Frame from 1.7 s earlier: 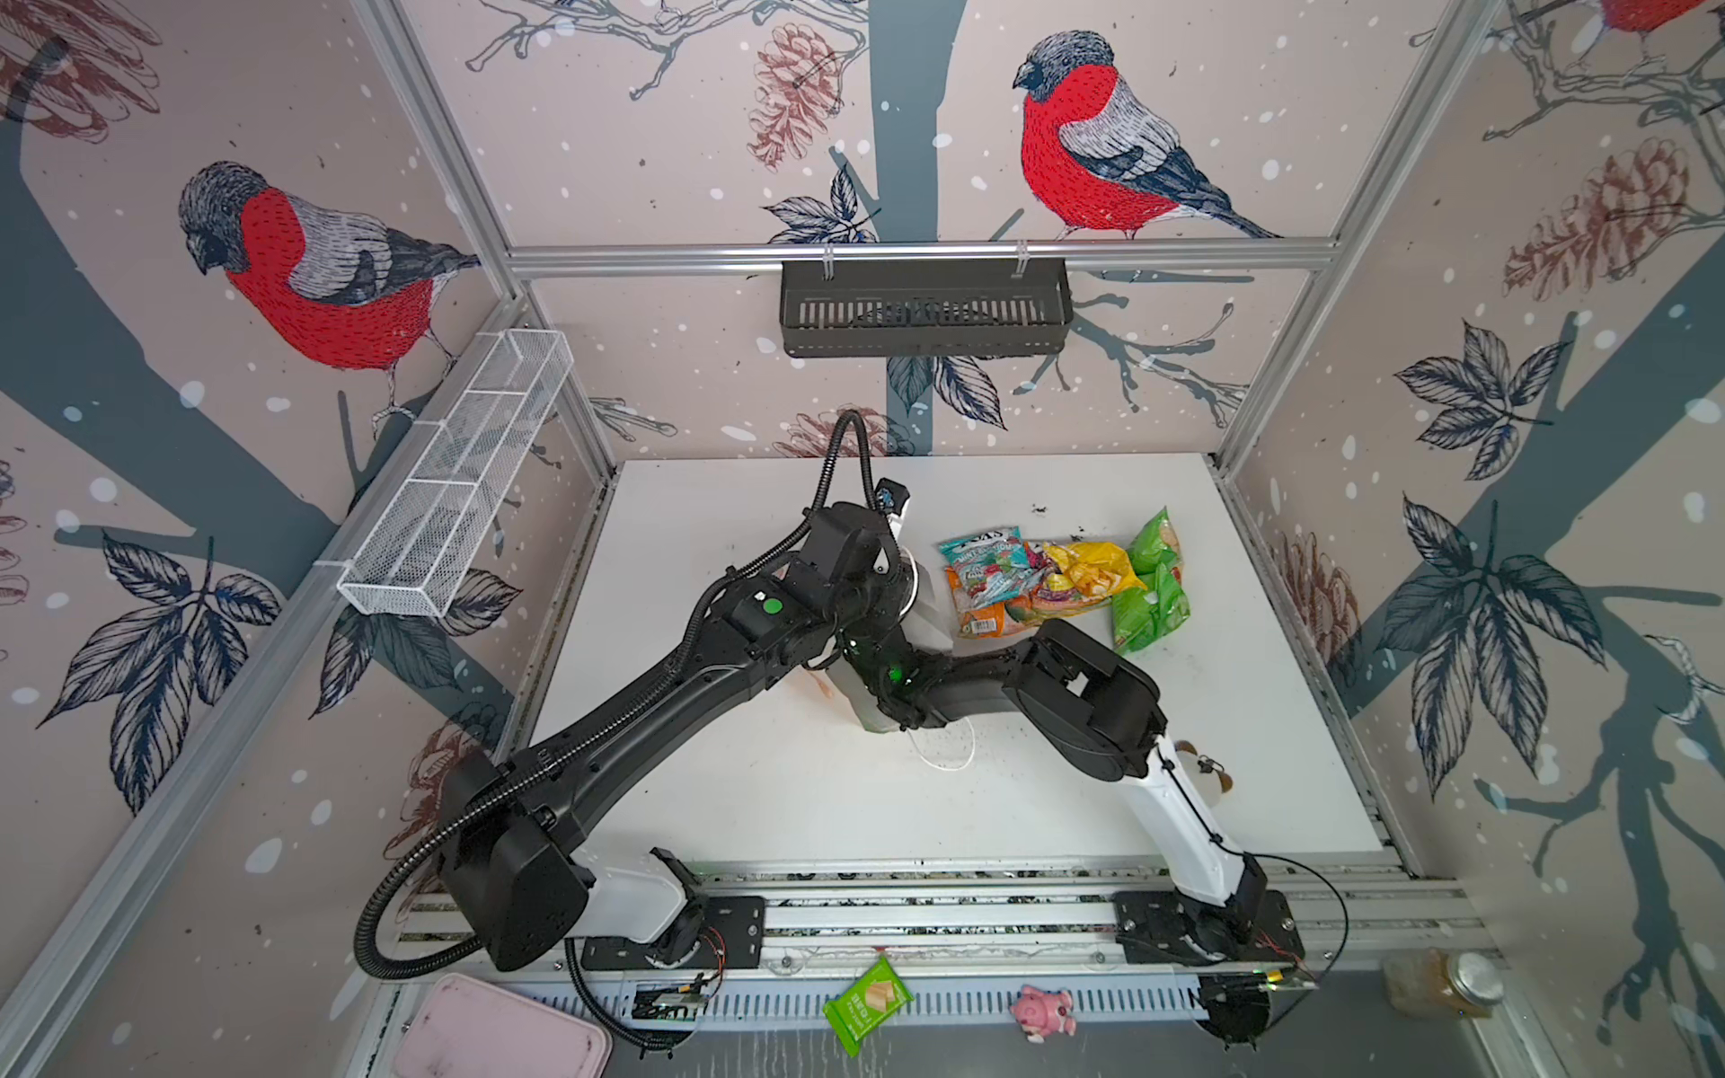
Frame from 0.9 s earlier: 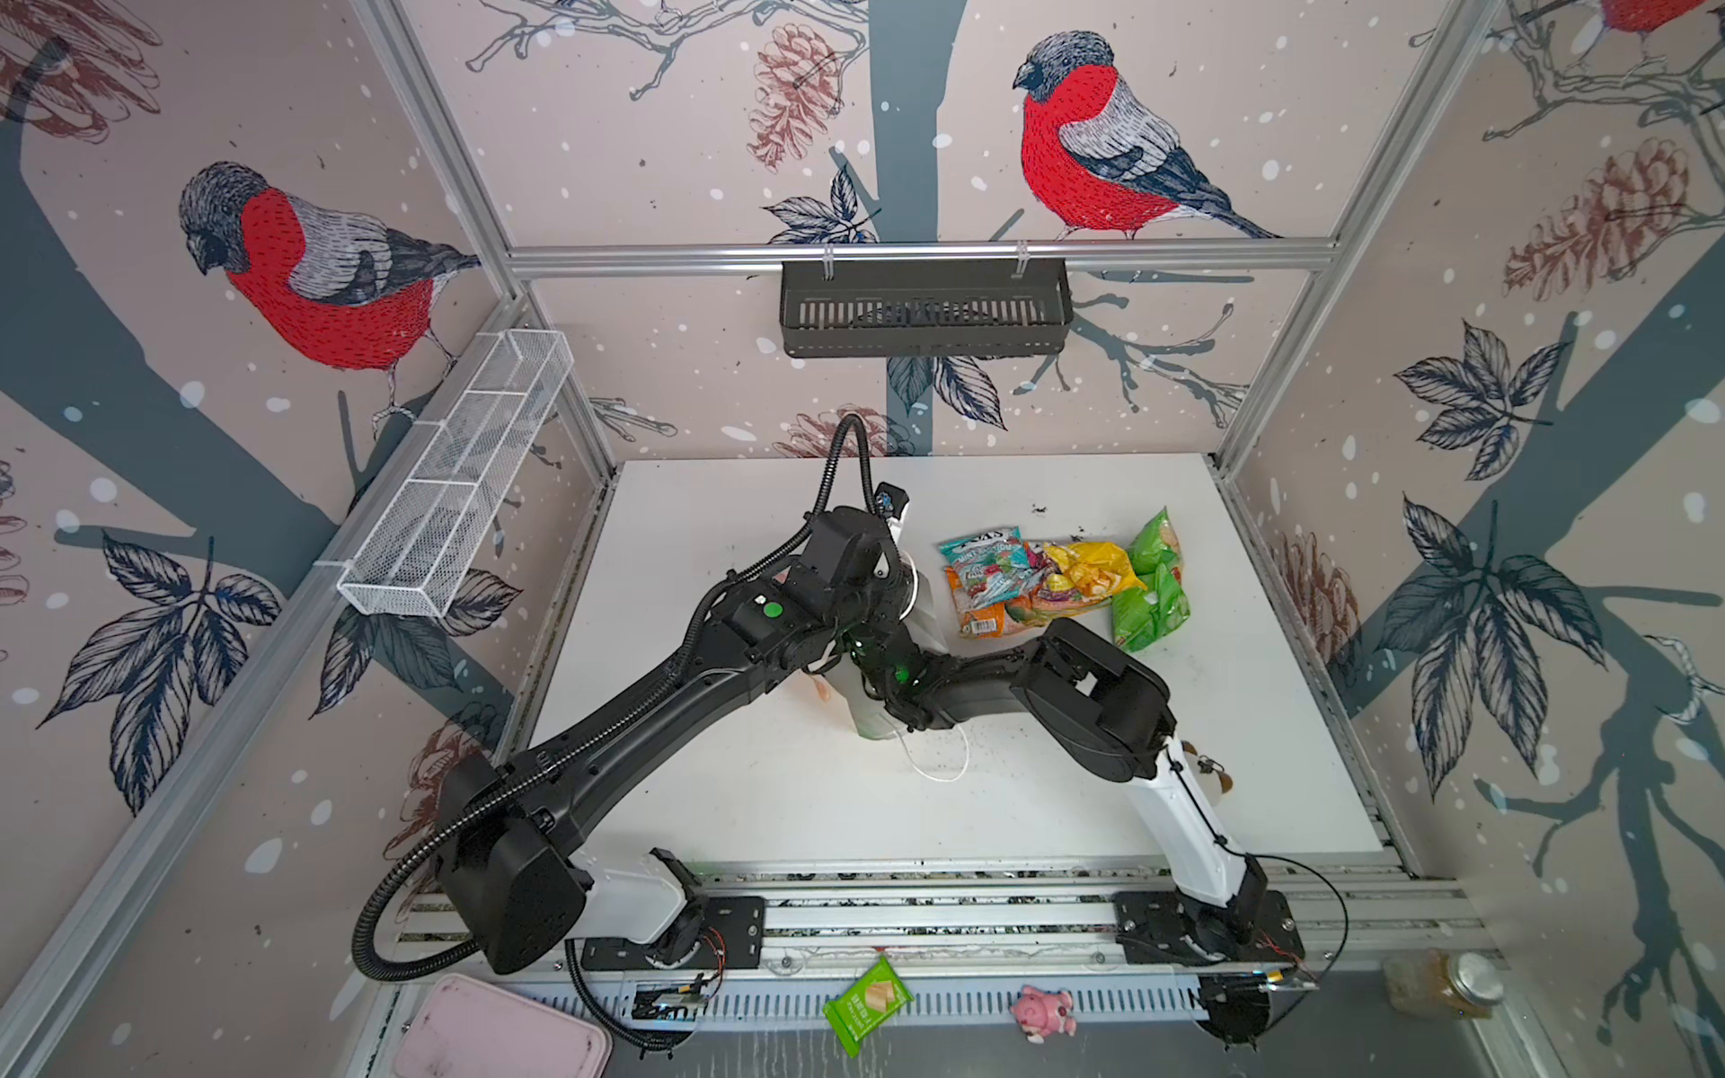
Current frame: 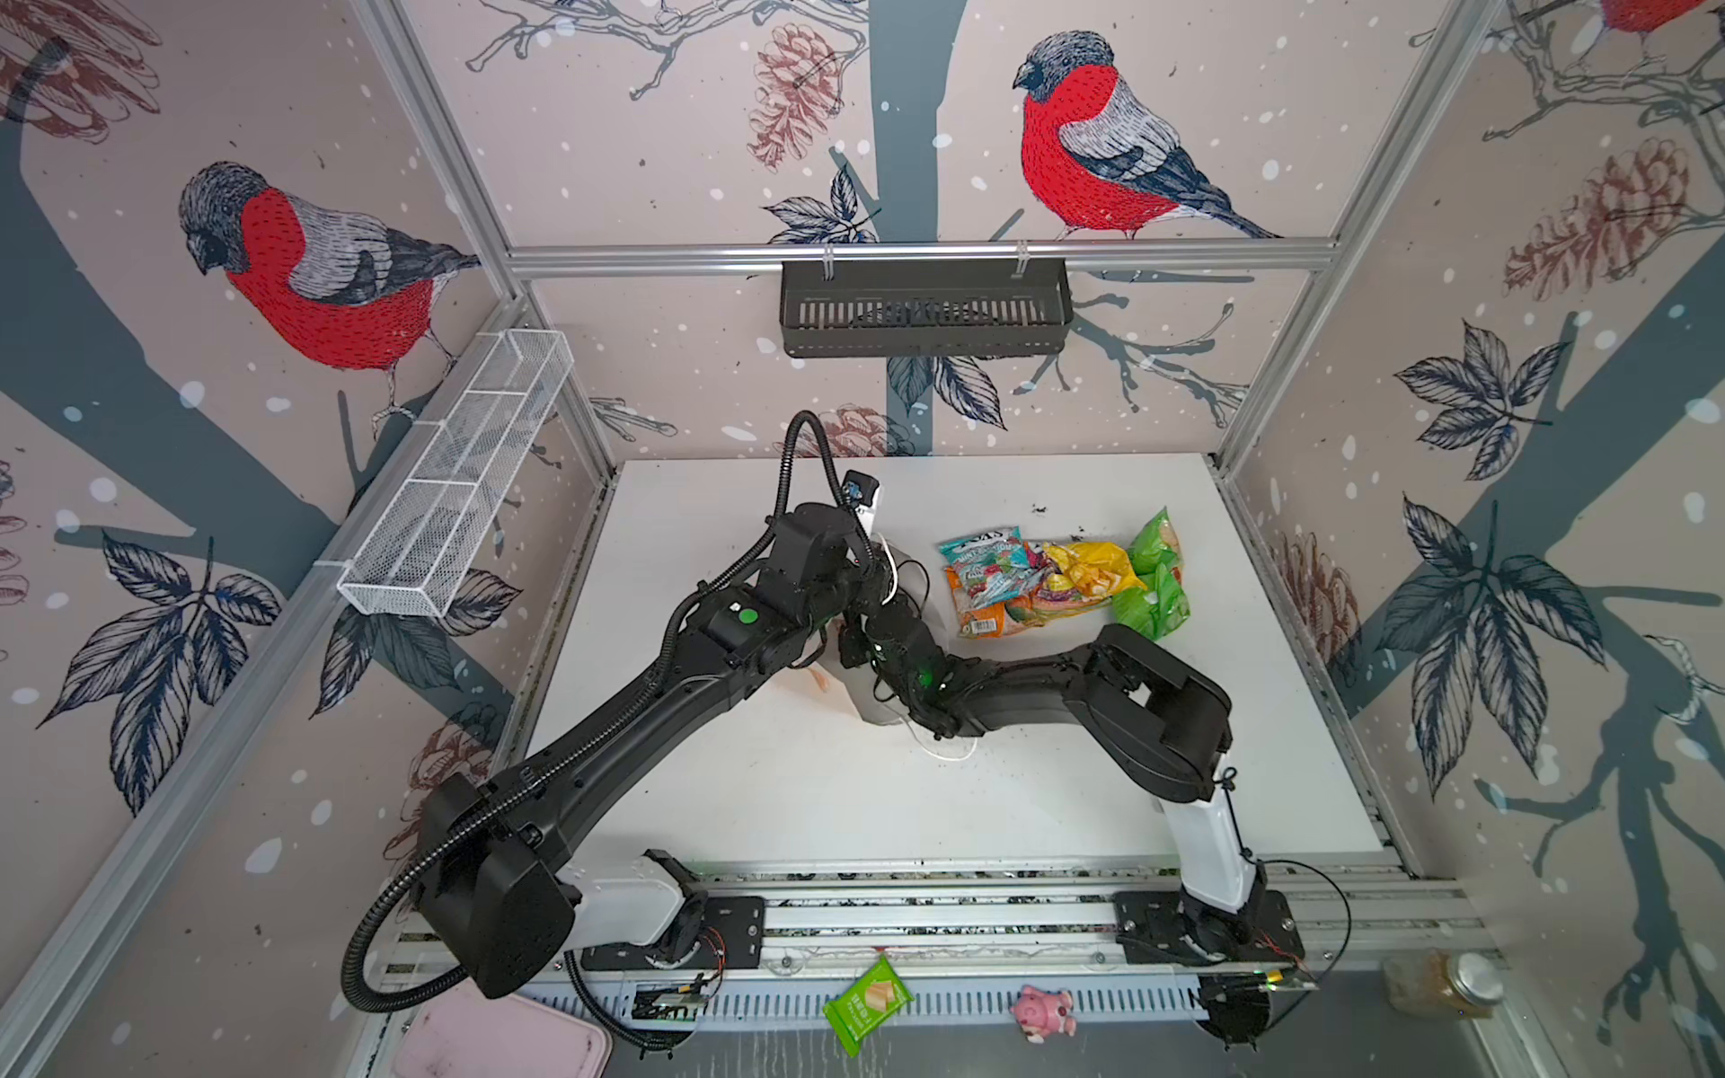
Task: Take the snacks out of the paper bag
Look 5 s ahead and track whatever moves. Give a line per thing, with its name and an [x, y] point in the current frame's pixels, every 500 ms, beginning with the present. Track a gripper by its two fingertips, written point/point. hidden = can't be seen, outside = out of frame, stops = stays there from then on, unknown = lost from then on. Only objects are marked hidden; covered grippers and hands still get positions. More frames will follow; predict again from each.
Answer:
paper bag: [857, 644] [849, 639] [844, 622] [841, 615] [841, 623] [837, 621] [828, 607] stops
orange and pink candy packet: hidden hidden hidden hidden [862, 577] [862, 561] [872, 549] [889, 531] [904, 487] [957, 467] [1050, 563]
robot's left gripper: [873, 547]/[875, 547] [869, 532]/[870, 532] [847, 540]/[848, 540] [839, 538]/[840, 539] [843, 530]/[843, 530] [832, 524]/[833, 524] [815, 524]/[816, 524] [809, 530]/[810, 530] stops
robot's right gripper: [840, 596]/[845, 594] [848, 596]/[853, 595] [841, 576]/[846, 574] [846, 564]/[851, 562] [855, 564]/[860, 563] [863, 561]/[868, 560] [881, 562]/[886, 561] [905, 540]/[909, 539] [904, 495]/[909, 495] [961, 435]/[966, 435] [1050, 565]/[1055, 566]

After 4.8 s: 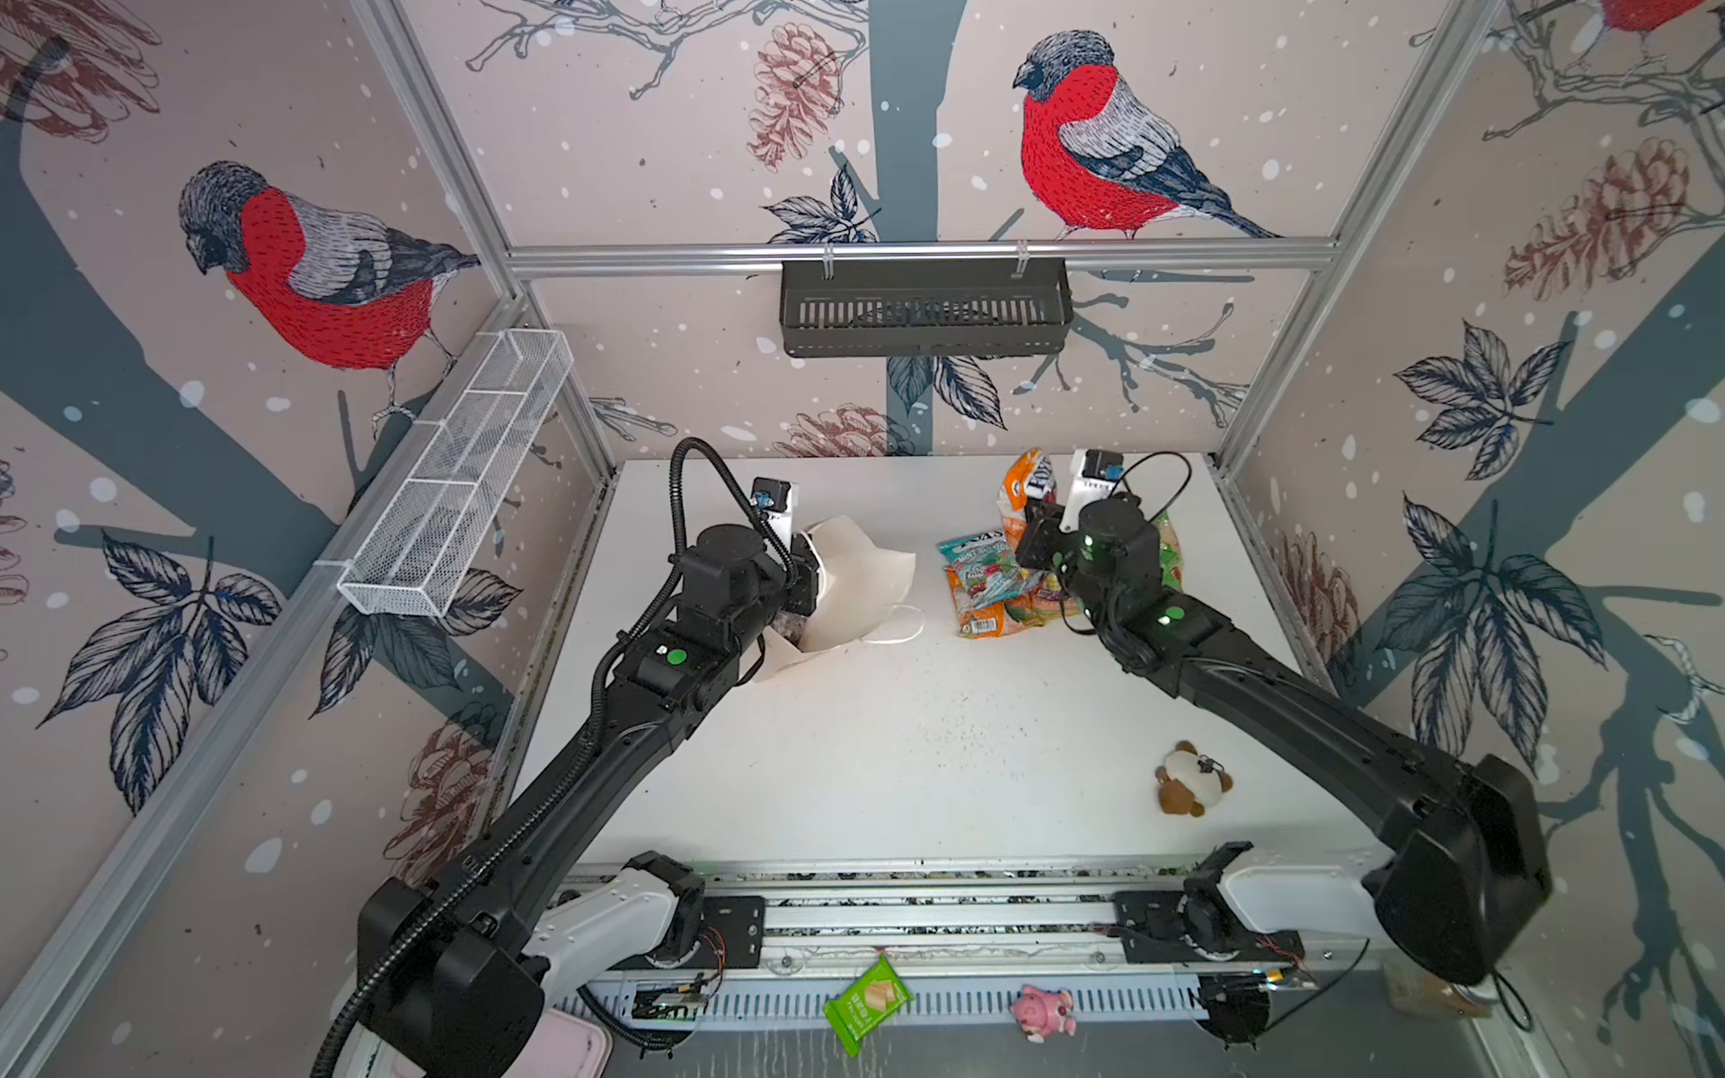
paper bag: [827, 598] [827, 598] [827, 598] [832, 601] [866, 623] [882, 639] [906, 663] [874, 662] [847, 661] stops
orange and pink candy packet: [1030, 501] [1066, 628] [1049, 643] stops
purple snack packet: [784, 625] [784, 625] [784, 625] [790, 628] [835, 653] hidden hidden hidden hidden hidden hidden
robot's left gripper: [806, 537]/[808, 538] [802, 536]/[803, 537] [802, 537]/[803, 538] [810, 541]/[811, 541] [863, 541]/[864, 541] [888, 572]/[889, 573] [939, 589]/[940, 589] [937, 617]/[938, 617] [904, 595]/[905, 596] stops
robot's right gripper: [1028, 501]/[1033, 502] [1064, 614]/[1068, 615] [1017, 592]/[1075, 614] [1008, 541]/[1065, 553] [942, 596]/[994, 575] [957, 640]/[1007, 616] [1004, 610]/[1052, 597] [1011, 649]/[1057, 638] [968, 682]/[999, 667] [892, 694]/[912, 678] [856, 699]/[874, 683]

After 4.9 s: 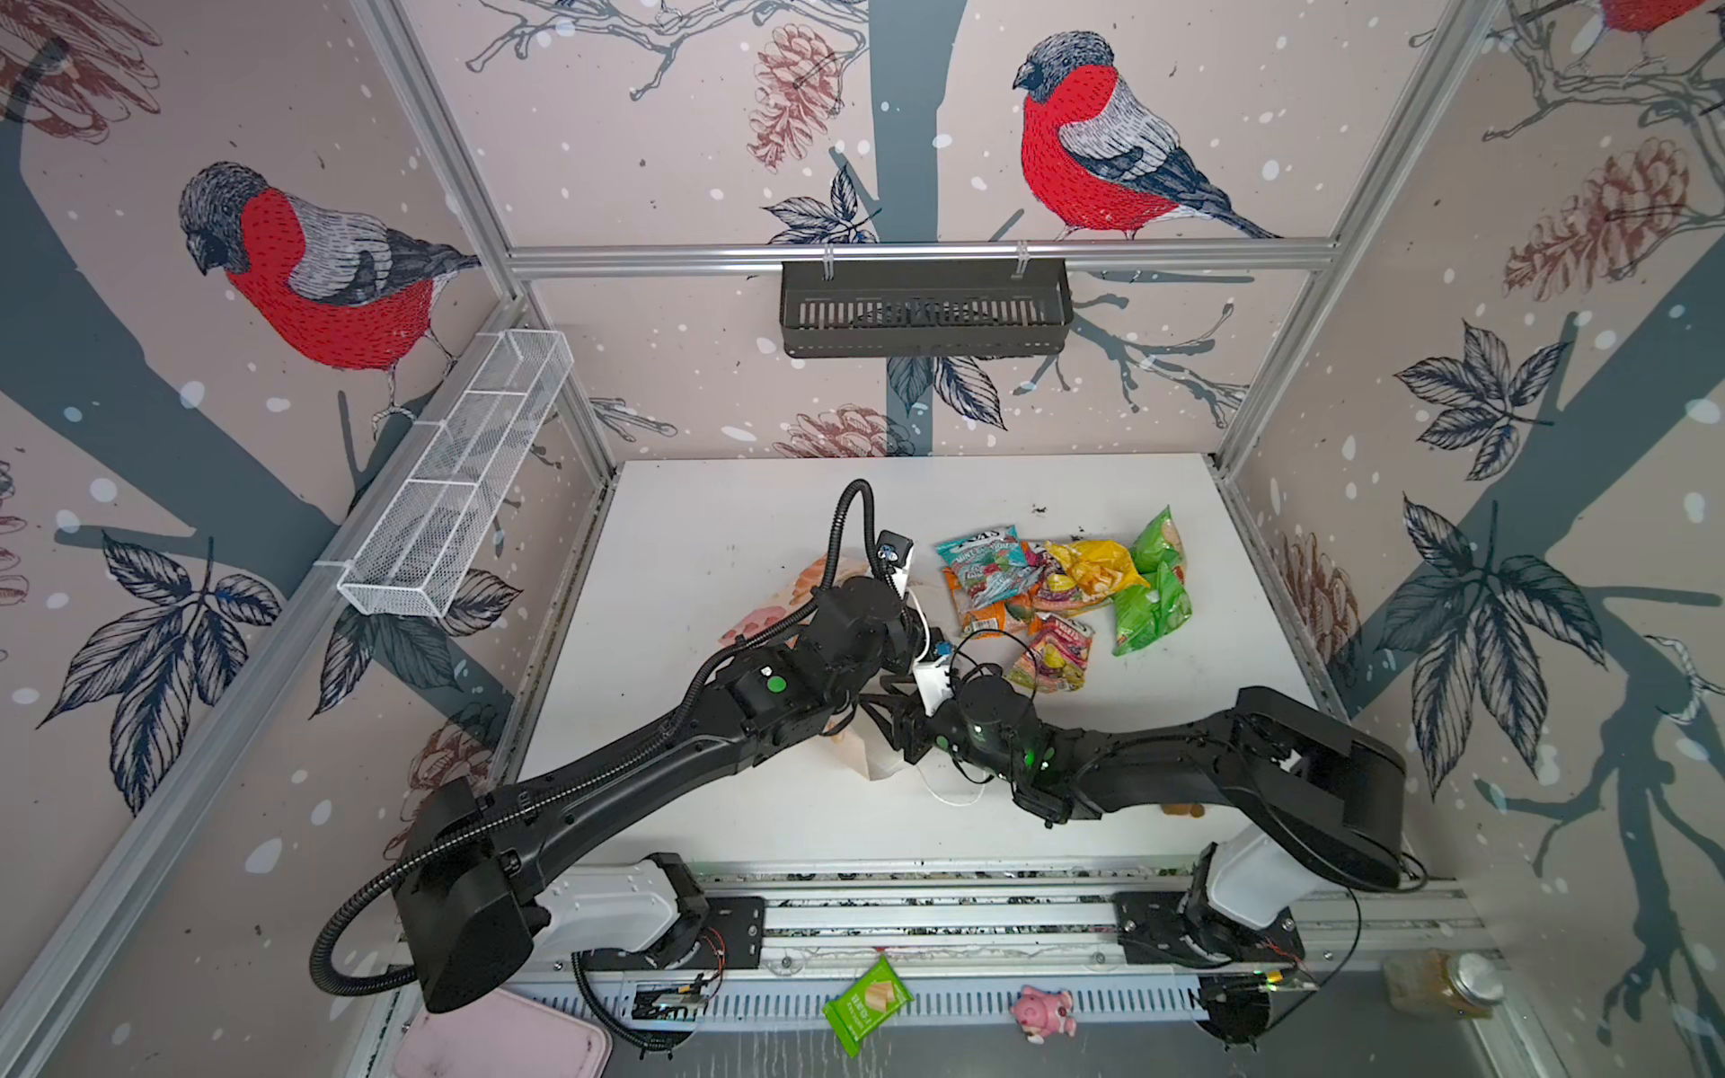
robot's right gripper: [859, 695]/[877, 679] [830, 699]/[848, 682] [798, 699]/[831, 669] [804, 681]/[842, 655] [787, 670]/[829, 645] [782, 661]/[829, 638] [779, 654]/[823, 635] [791, 647]/[816, 637] [796, 643]/[812, 637] [805, 637]/[812, 635] [809, 637]/[816, 634]

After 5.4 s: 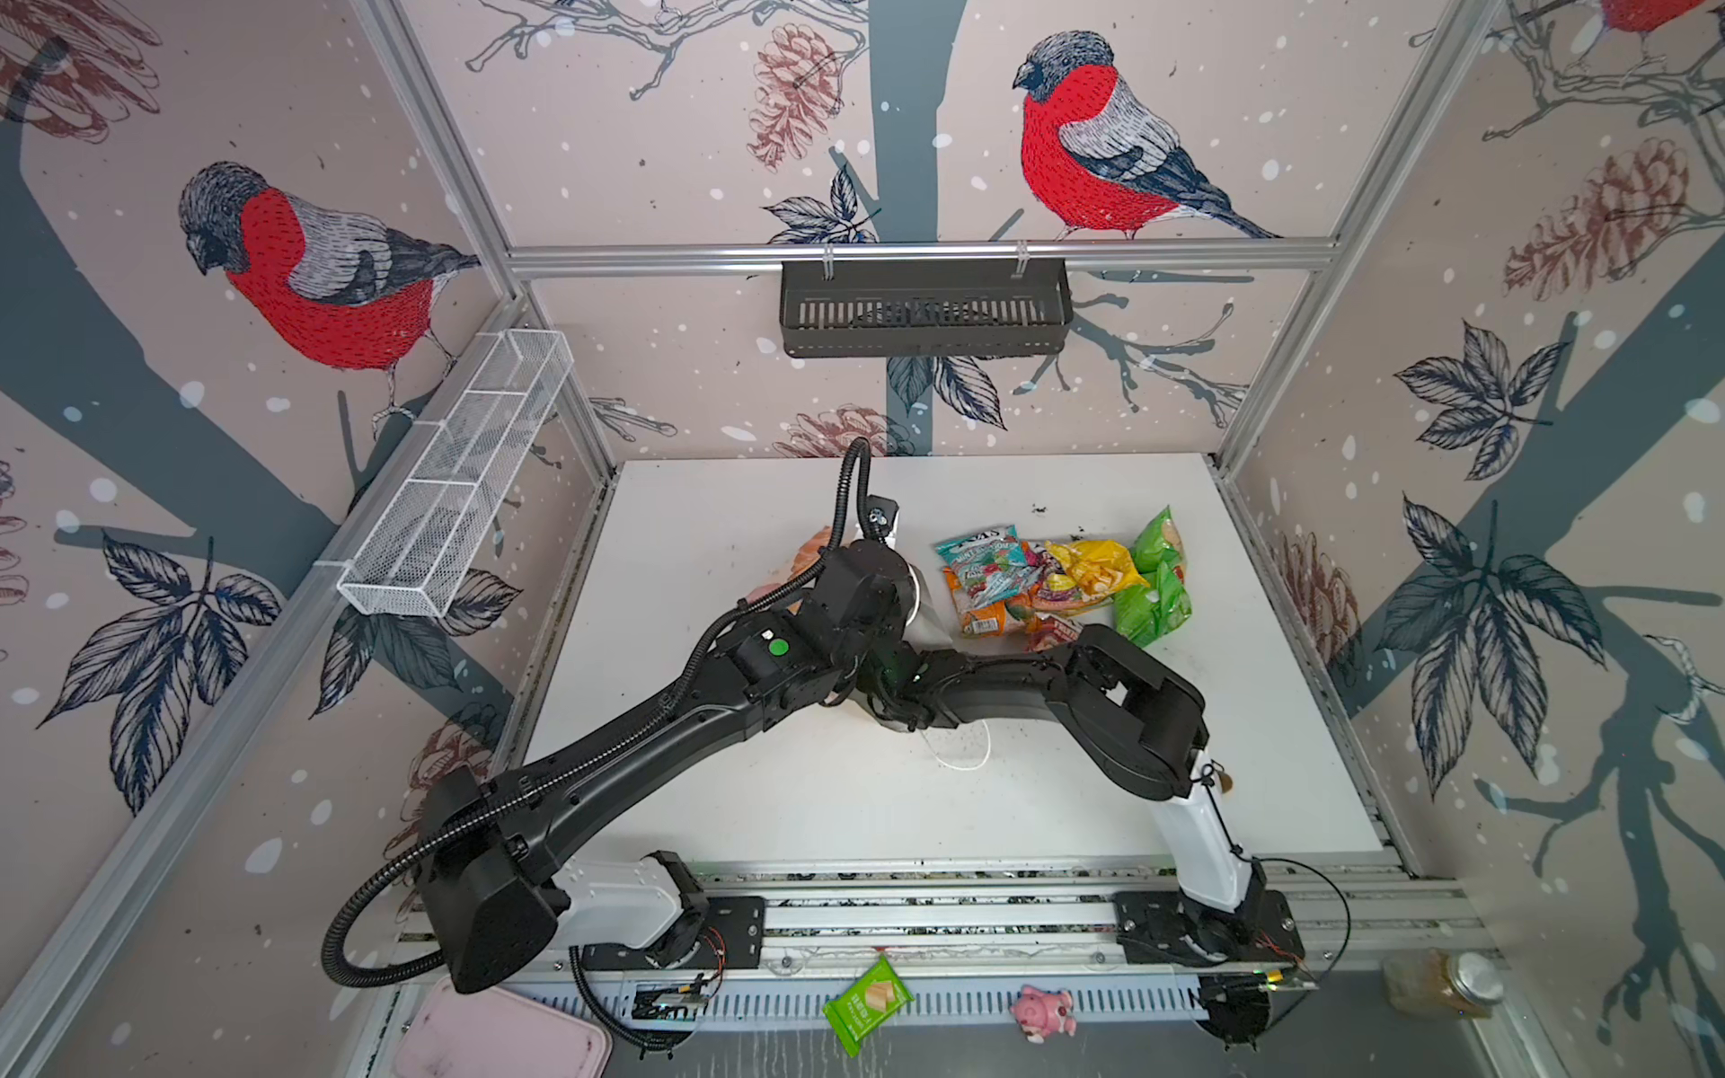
paper bag: [852, 636] [852, 636] [854, 636] [854, 633] [854, 632] [854, 628] [854, 622] [852, 615] [848, 609] [845, 598] [859, 576]
robot's left gripper: [880, 564]/[881, 565] [877, 565]/[878, 565] [873, 564]/[874, 564] [872, 565]/[873, 566] [875, 563]/[876, 563] [876, 556]/[877, 556] [873, 539]/[874, 539] [864, 526]/[865, 526] [856, 522]/[858, 522] [850, 506]/[850, 506] [866, 487]/[868, 488]
robot's right gripper: [815, 638]/[823, 636] [827, 640]/[834, 638] [834, 641]/[842, 638] [841, 637]/[849, 634] [850, 631]/[858, 629] [863, 628]/[871, 626] [867, 619]/[875, 617] [879, 617]/[888, 615] [882, 594]/[891, 592] [904, 579]/[913, 577] [923, 570]/[932, 568]

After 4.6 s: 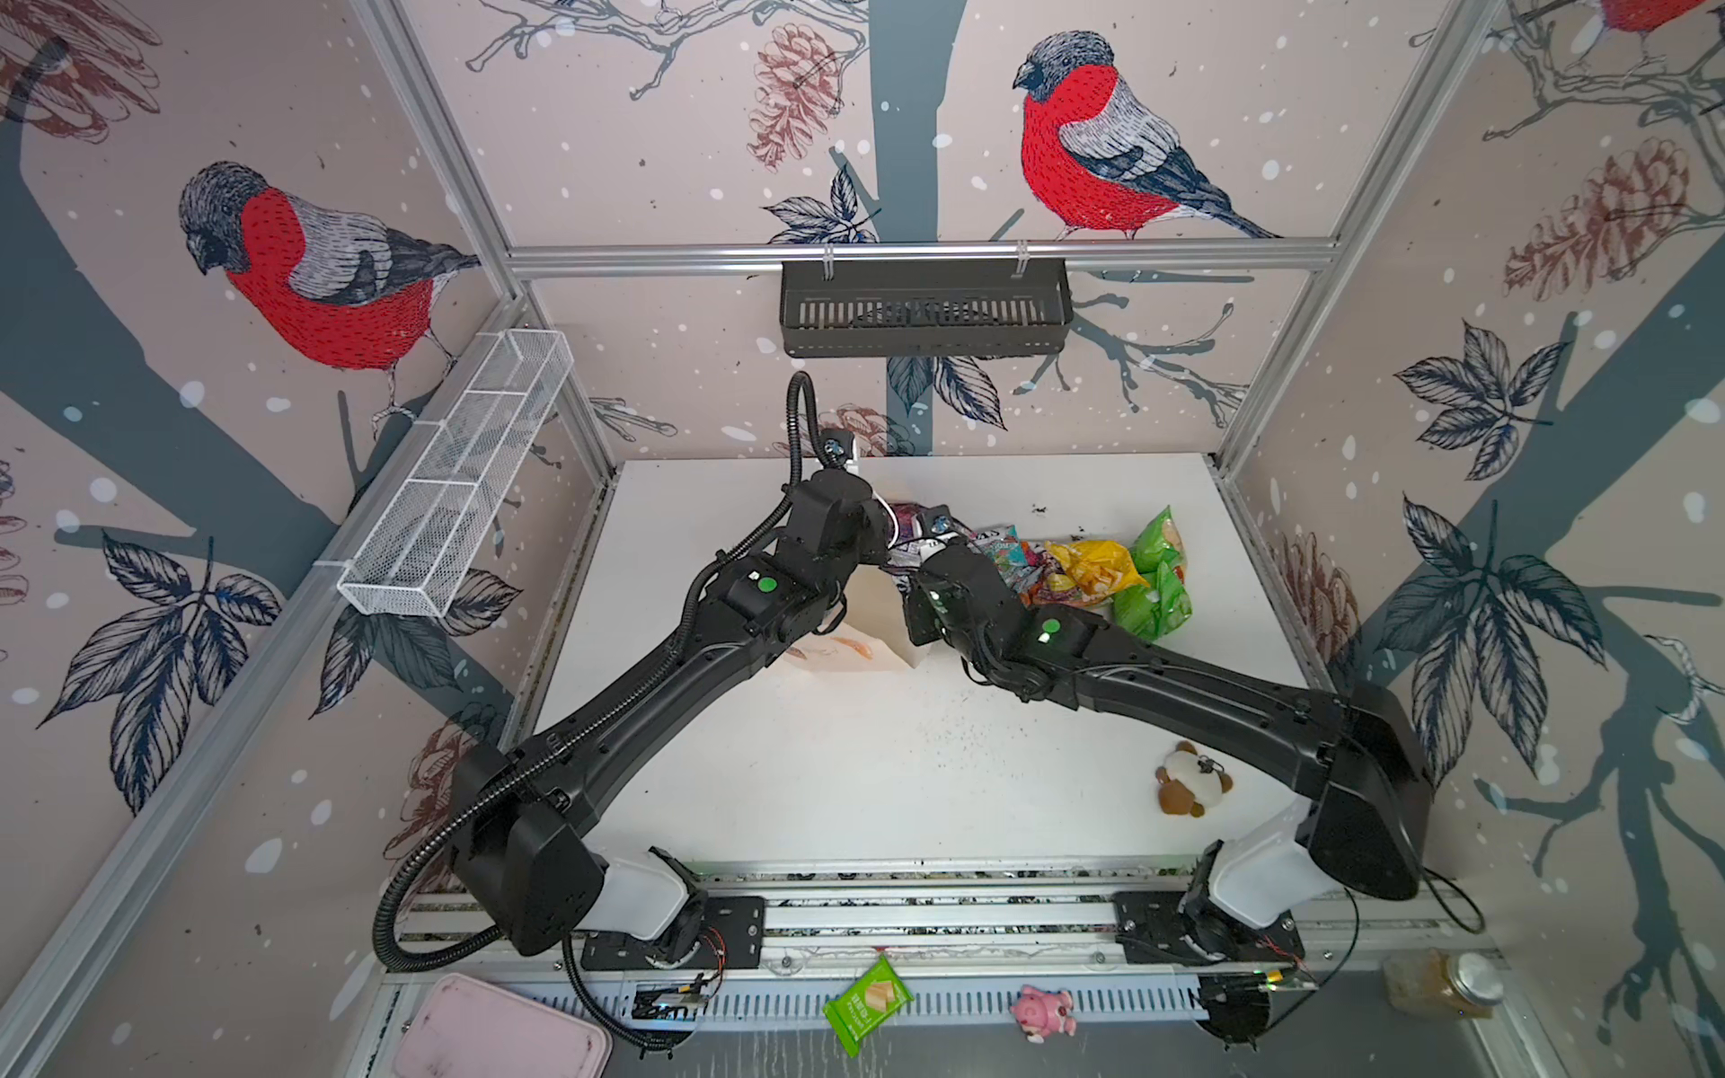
paper bag: [846, 593] [862, 571] [879, 558] [885, 550] [887, 552] [888, 562] [890, 572] stops
purple snack packet: [906, 534] [916, 531] [924, 526] [930, 520] [936, 516] [936, 512] [933, 509] [931, 505] [930, 501] [924, 501] [916, 504]
robot's left gripper: [854, 501]/[855, 501] [870, 485]/[871, 485] [884, 477]/[885, 477] [889, 470]/[890, 470] [888, 469]/[889, 469] [903, 469]/[905, 469] [900, 472]/[901, 472] [881, 481]/[912, 486] [870, 475]/[916, 482] [858, 467]/[926, 476] [853, 451]/[921, 452]
robot's right gripper: [911, 575]/[920, 573] [923, 568]/[932, 566] [926, 555]/[935, 553] [935, 552]/[944, 550] [935, 552]/[944, 550] [944, 544]/[953, 543] [938, 536]/[946, 534] [928, 532]/[936, 531] [924, 530]/[932, 530] [921, 527]/[930, 526] [909, 531]/[918, 530]

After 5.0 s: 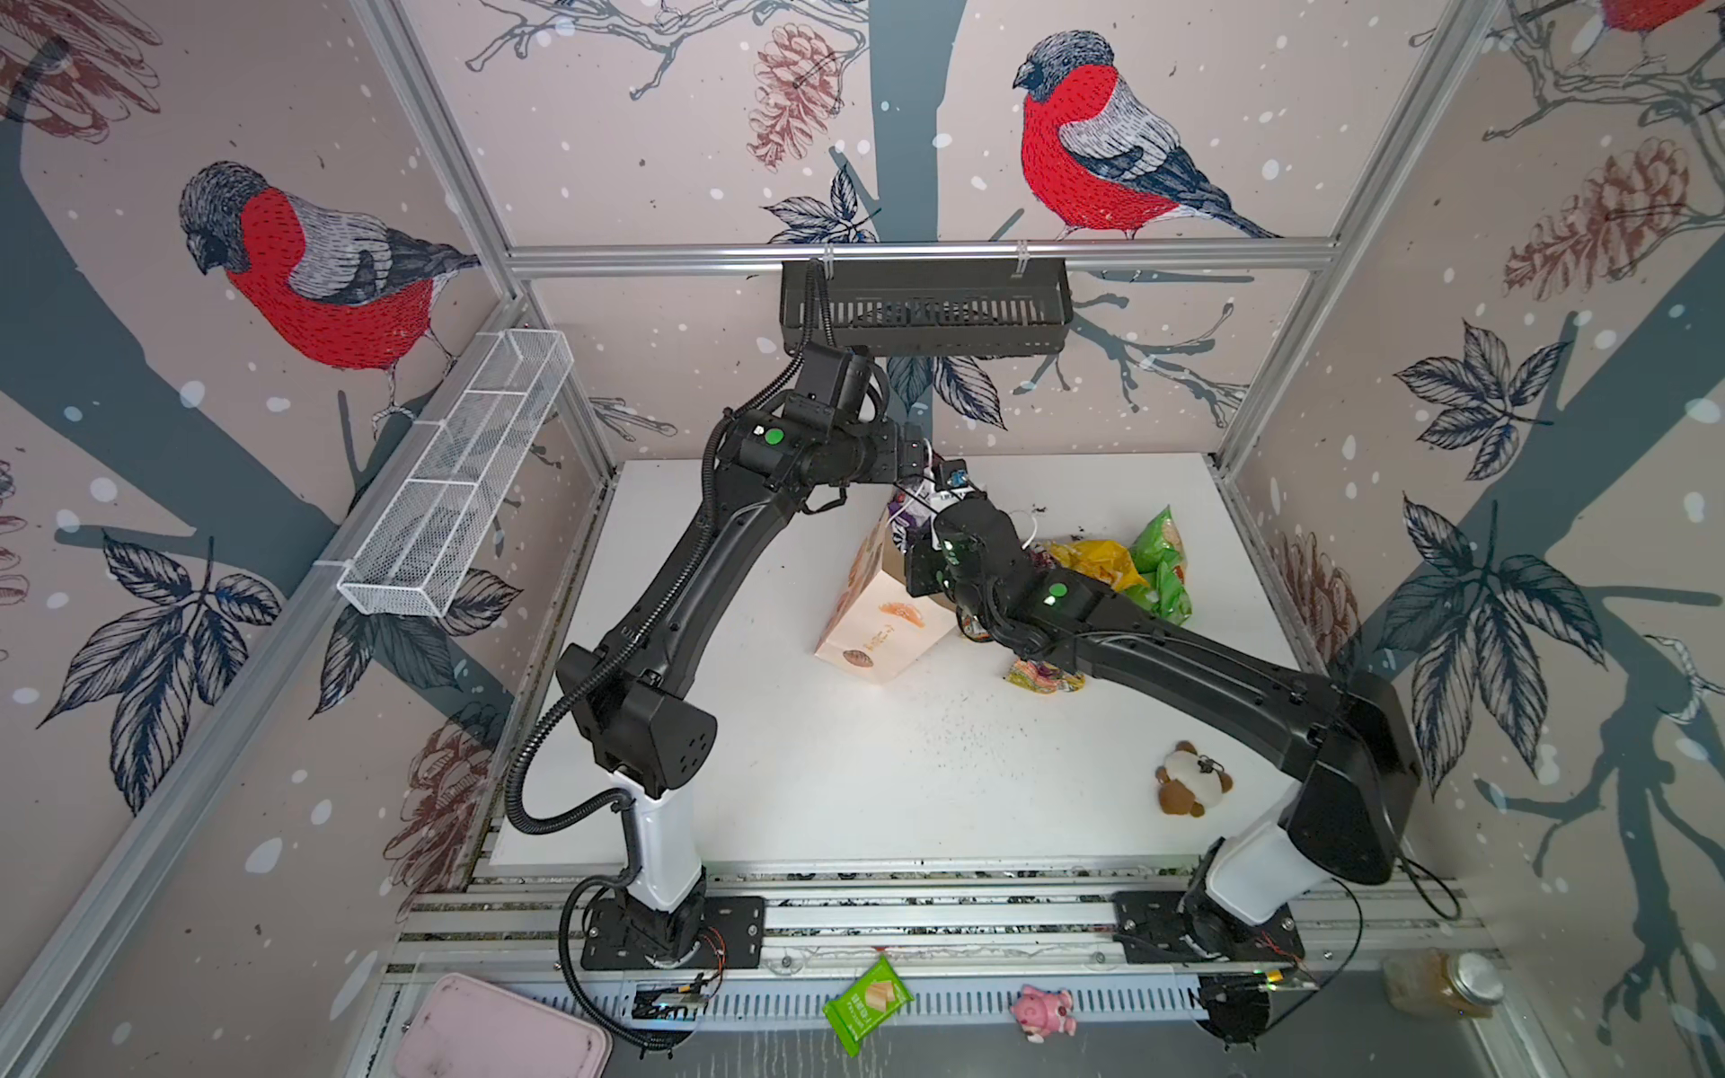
purple snack packet: [916, 504] [919, 493] [935, 453] [1007, 404] [1074, 456] [1086, 517] [1070, 550] [1081, 536] stops
green chip bag: [1154, 585] [1154, 585] [1154, 585] [1154, 585] [1154, 585] [1154, 585] [1170, 585] [1213, 585] stops
robot's left gripper: [853, 451]/[921, 452] [823, 439]/[889, 422] [811, 433]/[875, 412] [780, 437]/[849, 421] [721, 451]/[794, 435] [671, 508]/[745, 484] [663, 535]/[735, 509] [653, 581]/[723, 555] [634, 612]/[700, 583] [630, 609]/[696, 583] [641, 622]/[707, 604]
robot's right gripper: [909, 531]/[918, 530] [909, 537]/[918, 536] [922, 502]/[931, 501] [986, 438]/[995, 438] [1071, 473]/[1079, 475] [1074, 538]/[1082, 541] [1051, 549]/[1091, 564] [1046, 543]/[1103, 549] [1059, 560]/[1120, 555] [1100, 574]/[1166, 581] [1135, 570]/[1203, 585]

